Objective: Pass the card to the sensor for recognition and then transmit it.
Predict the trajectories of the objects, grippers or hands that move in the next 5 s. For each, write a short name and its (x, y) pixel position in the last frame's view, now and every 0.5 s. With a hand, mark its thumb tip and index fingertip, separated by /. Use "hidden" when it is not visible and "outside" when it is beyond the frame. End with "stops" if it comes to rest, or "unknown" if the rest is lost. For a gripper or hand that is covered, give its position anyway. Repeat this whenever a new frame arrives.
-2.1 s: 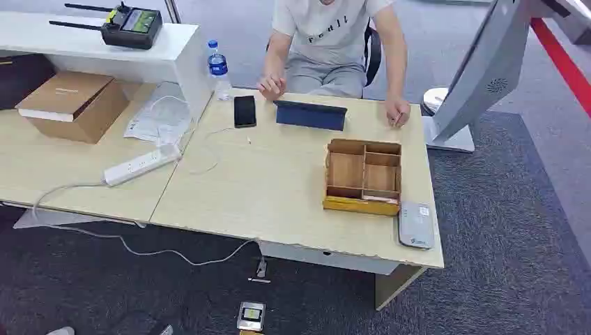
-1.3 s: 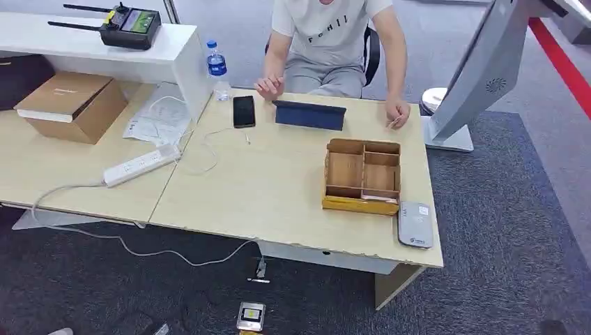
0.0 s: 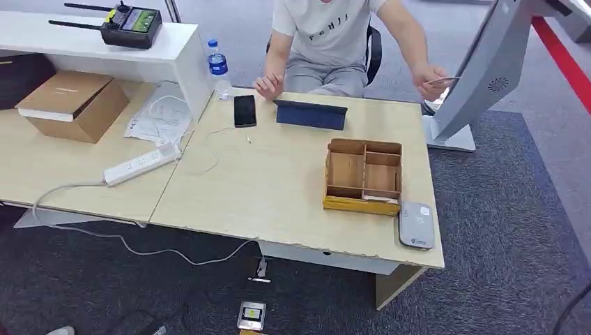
white printed card: (442, 80) (449, 87) (452, 98) (438, 120) (430, 140) (431, 139) (432, 142) (432, 160) (431, 178) (432, 198) (425, 214)
robot hand: outside outside (471, 140)/(493, 76) (429, 140)/(446, 81) (426, 147)/(436, 93) (428, 142)/(431, 112) (429, 142)/(427, 132) (429, 161)/(426, 152) (429, 180)/(425, 172) (431, 199)/(426, 191) (425, 216)/(420, 208)
human hand on the right: (434, 81)/(446, 85) (442, 86)/(453, 90) (447, 93)/(457, 98) (436, 112)/(447, 116) (426, 126)/(437, 129) (416, 120)/(427, 125) (407, 115)/(417, 122) (396, 116)/(404, 123) (385, 116)/(392, 124) stops

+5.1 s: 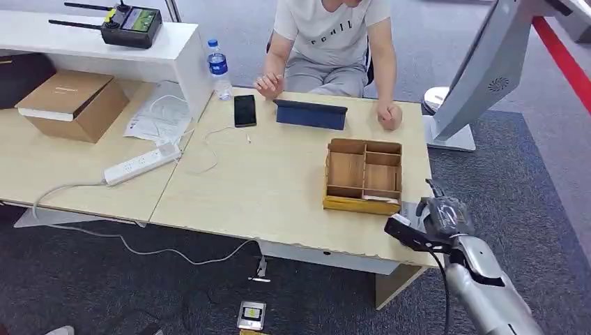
white printed card: (424, 217) (422, 217) (419, 217) (424, 178) (433, 115) (392, 100) (391, 96) (388, 98) (380, 90) hidden hidden
robot hand: (424, 219)/(418, 211) (421, 219)/(416, 211) (418, 219)/(413, 211) (423, 179)/(418, 170) (432, 113)/(428, 102) (390, 103)/(384, 93) (388, 101)/(383, 93) (387, 109)/(384, 95) (375, 116)/(383, 78) (368, 110)/(385, 66) (376, 121)/(404, 70)
human hand on the right: (382, 117)/(390, 125) (382, 117)/(390, 125) (382, 117)/(390, 125) (382, 117)/(389, 125) (380, 117)/(388, 125) (363, 82)/(380, 97) (364, 87)/(378, 94) (369, 88)/(380, 92) (370, 80)/(384, 84) (372, 93)/(382, 100) (373, 104)/(381, 112)

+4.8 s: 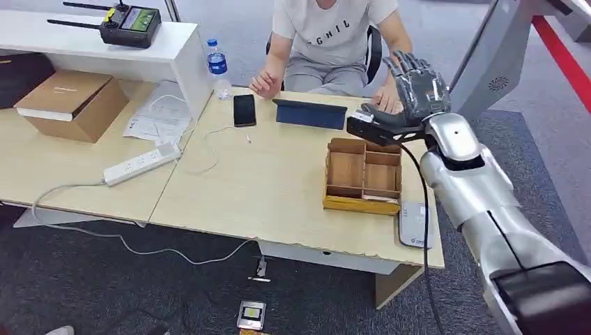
robot hand: (363, 106)/(387, 59) (397, 144)/(430, 85) (431, 181)/(472, 111) (421, 217)/(452, 142) (387, 226)/(400, 157) (363, 219)/(370, 158) (360, 215)/(366, 159) (367, 212)/(375, 159) (365, 215)/(373, 165) (359, 219)/(366, 169) (363, 220)/(369, 172)
human hand on the right: (373, 102)/(381, 110) (373, 108)/(380, 115) (372, 114)/(379, 119) (362, 96)/(367, 101) (351, 78)/(359, 84) (346, 78)/(354, 81) (343, 77)/(349, 79) stops

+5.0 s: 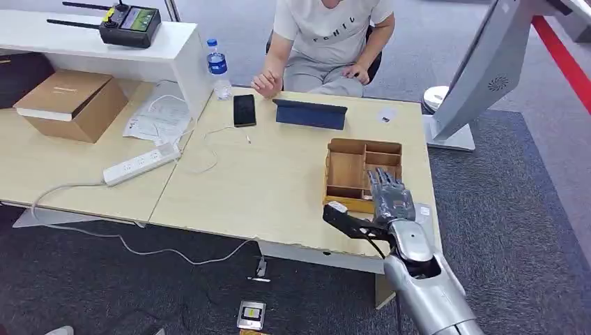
robot hand: (363, 220)/(369, 172) (356, 220)/(361, 172) (365, 218)/(371, 172) (372, 217)/(379, 172) (374, 219)/(381, 175) (377, 221)/(384, 178) (380, 223)/(387, 180) (378, 223)/(384, 180) (370, 222)/(373, 178) stops

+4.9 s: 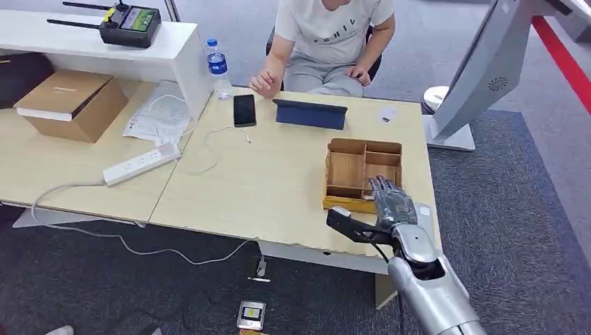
pale pink card: (380, 198) (380, 198) (380, 198) (380, 198) (380, 198) (380, 208) (380, 209) (383, 191) (387, 152) (375, 128) (356, 113)
wooden desk organizer: (363, 177) (363, 177) (363, 177) (363, 177) (363, 177) (364, 191) stops
robot hand: (368, 223)/(371, 179) (369, 224)/(372, 180) (372, 221)/(376, 178) (373, 221)/(377, 180) (376, 217)/(378, 192) (378, 212)/(376, 201) (378, 213)/(376, 202) (378, 192)/(374, 182) (383, 150)/(378, 140) (370, 127)/(366, 117) (353, 112)/(348, 102)
human hand on the right: (347, 73)/(353, 78) (347, 73)/(353, 78) (347, 73)/(353, 78) (347, 73)/(353, 78) (347, 73)/(353, 78) (347, 73)/(353, 78) (348, 73)/(353, 78) (347, 73)/(353, 78) (349, 74)/(353, 81) (349, 81)/(358, 89) (338, 88)/(350, 95)

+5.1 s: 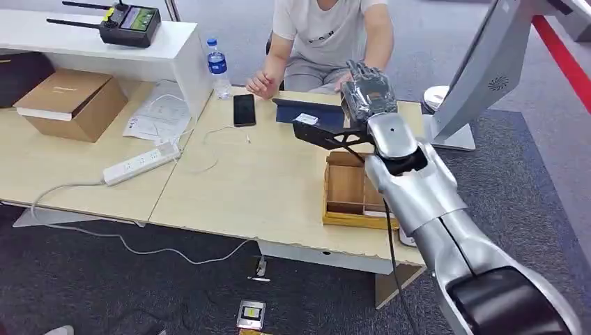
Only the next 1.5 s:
pale pink card: (352, 110) hidden hidden (373, 91)
robot hand: (349, 109)/(344, 99) (355, 124)/(350, 114) (356, 134)/(356, 113) (357, 132)/(375, 88)
human hand on the right: (336, 89)/(348, 96) (348, 95)/(357, 104) (355, 95)/(365, 103) (377, 78)/(383, 83)

